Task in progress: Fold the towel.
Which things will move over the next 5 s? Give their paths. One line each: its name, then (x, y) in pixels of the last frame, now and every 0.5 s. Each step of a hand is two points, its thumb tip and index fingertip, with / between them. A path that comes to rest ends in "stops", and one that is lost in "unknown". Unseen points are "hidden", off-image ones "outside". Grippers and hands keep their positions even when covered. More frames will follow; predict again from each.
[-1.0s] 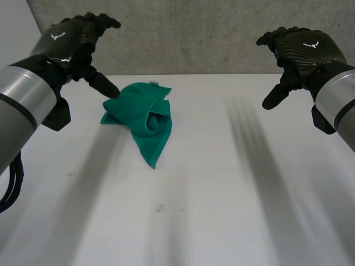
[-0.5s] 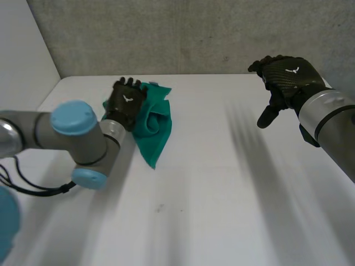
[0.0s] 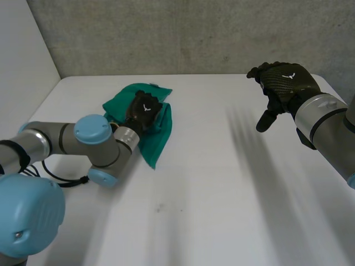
green towel: (142, 116) (157, 135) (160, 169) (161, 177) (169, 165) (190, 134) (210, 109) (230, 112) (231, 95) (203, 48) (181, 22)
left hand: (155, 119)/(161, 106) (165, 126)/(172, 110) (117, 166)/(126, 124) (104, 195)/(112, 148) (111, 205)/(117, 153) (121, 210)/(125, 156) (132, 211)/(136, 159) (149, 195)/(151, 165) (142, 157)/(142, 141) (97, 86)/(98, 72) (62, 41)/(64, 27)
right hand: (260, 129)/(248, 76) (265, 117)/(254, 60) (229, 163)/(205, 116) (198, 165)/(175, 137) (200, 121)/(187, 108) (221, 64)/(211, 54) (245, 19)/(238, 11) (284, 23)/(278, 14) (307, 25)/(301, 15) (303, 26)/(297, 13) (303, 38)/(296, 23)

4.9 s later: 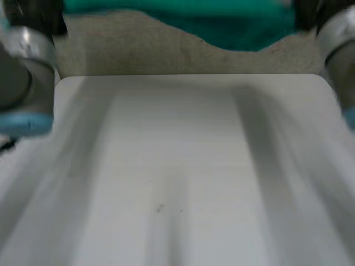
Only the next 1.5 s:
green towel: (180, 11) (185, 66) (190, 120) (194, 175)
left hand: (62, 30)/(63, 17) (63, 83)/(66, 69) (64, 136)/(70, 122) (64, 189)/(73, 174)
right hand: (301, 27)/(295, 12) (312, 84)/(303, 69) (324, 141)/(312, 125) (336, 198)/(320, 182)

